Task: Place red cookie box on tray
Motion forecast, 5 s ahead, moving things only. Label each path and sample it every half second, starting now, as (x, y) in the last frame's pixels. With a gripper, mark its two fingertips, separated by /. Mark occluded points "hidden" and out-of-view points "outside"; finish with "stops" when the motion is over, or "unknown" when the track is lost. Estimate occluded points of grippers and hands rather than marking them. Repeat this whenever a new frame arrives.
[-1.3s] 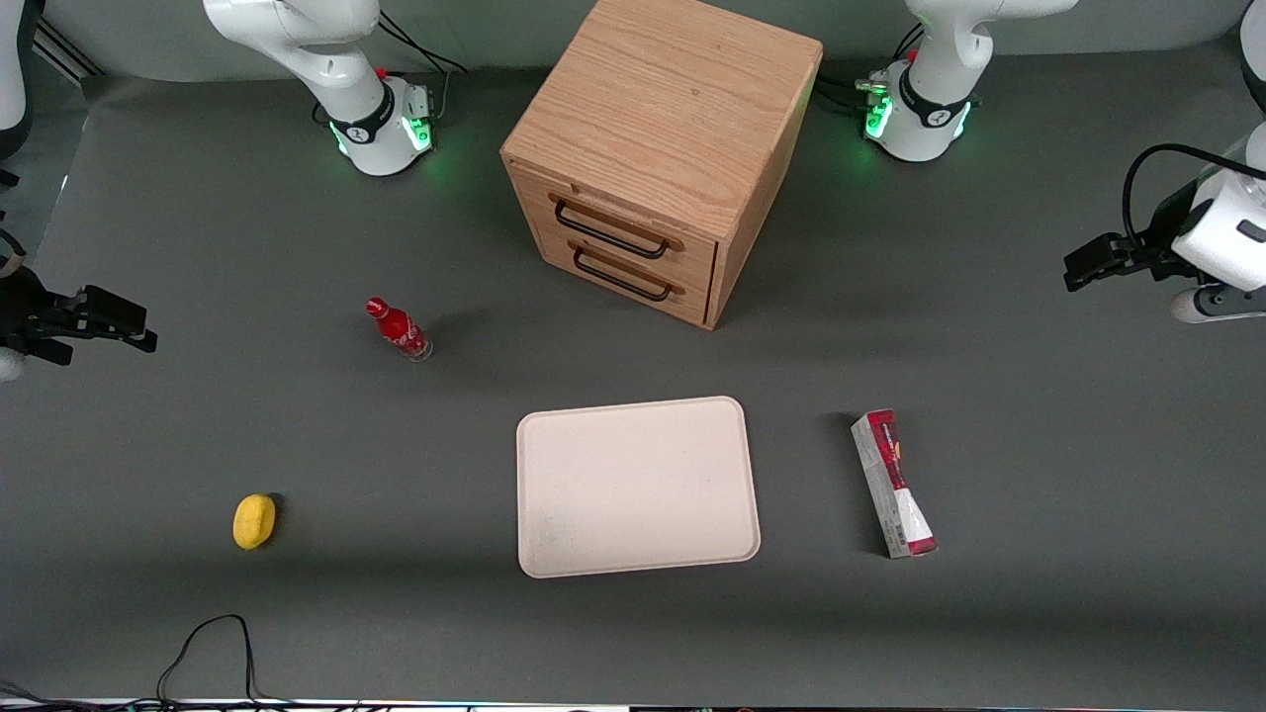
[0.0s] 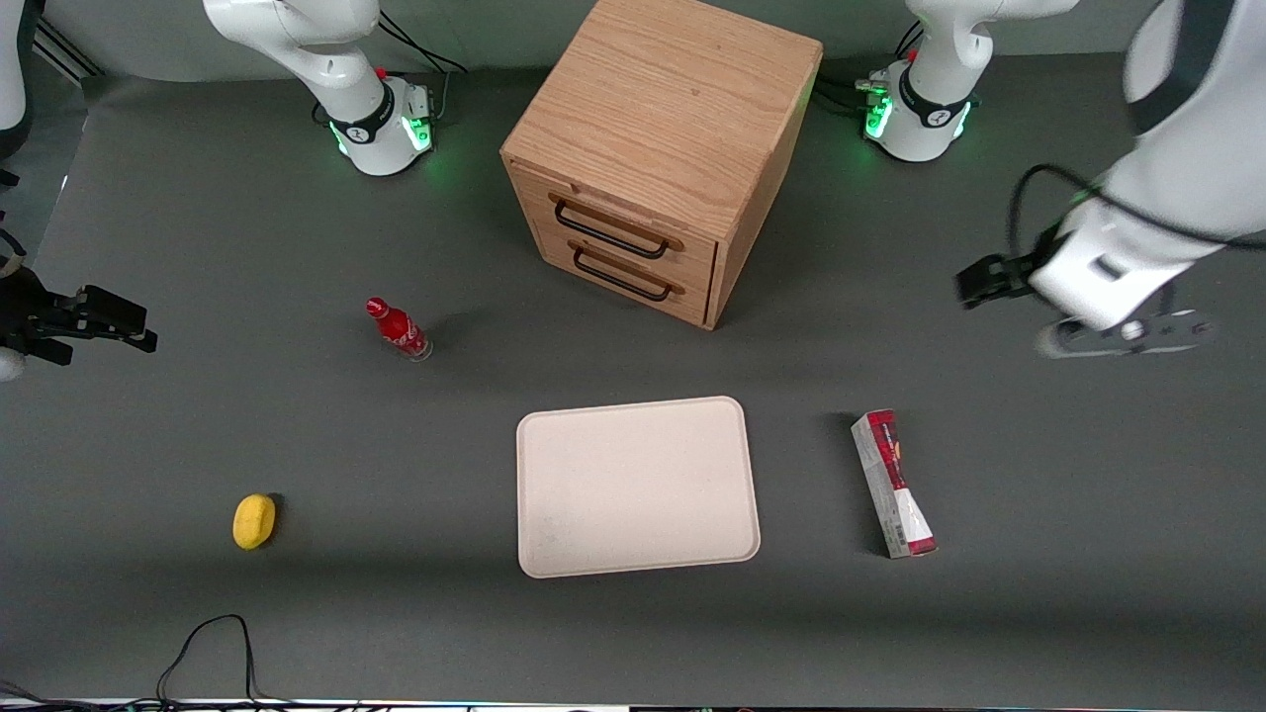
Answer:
red cookie box: (892, 483) (892, 483) (892, 483) (892, 483) (892, 483) (892, 483) (902, 481) (953, 427) (993, 358) (885, 396) (736, 468)
gripper: (962, 304)/(1044, 298) (862, 361)/(938, 351) (899, 377)/(974, 364) (883, 435)/(945, 421) (854, 468)/(907, 456) (860, 475)/(904, 465) (877, 472)/(885, 471) (940, 422)/(945, 421) (997, 336)/(1004, 335) (858, 376)/(864, 375) (712, 460)/(716, 459)

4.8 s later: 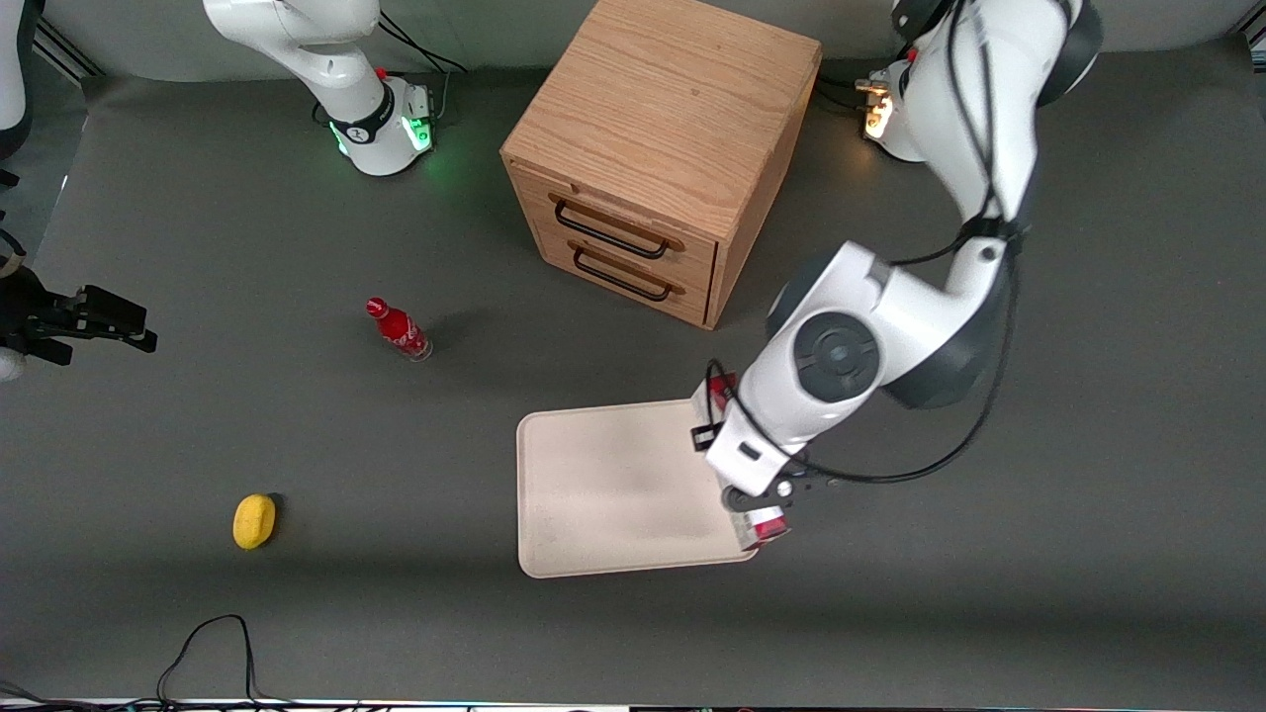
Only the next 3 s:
gripper: (725, 447)/(730, 446) (713, 470)/(718, 470) (718, 469)/(723, 469) (709, 470)/(742, 469) (796, 447)/(864, 443) (968, 360)/(1044, 356) (1094, 310)/(1172, 301)

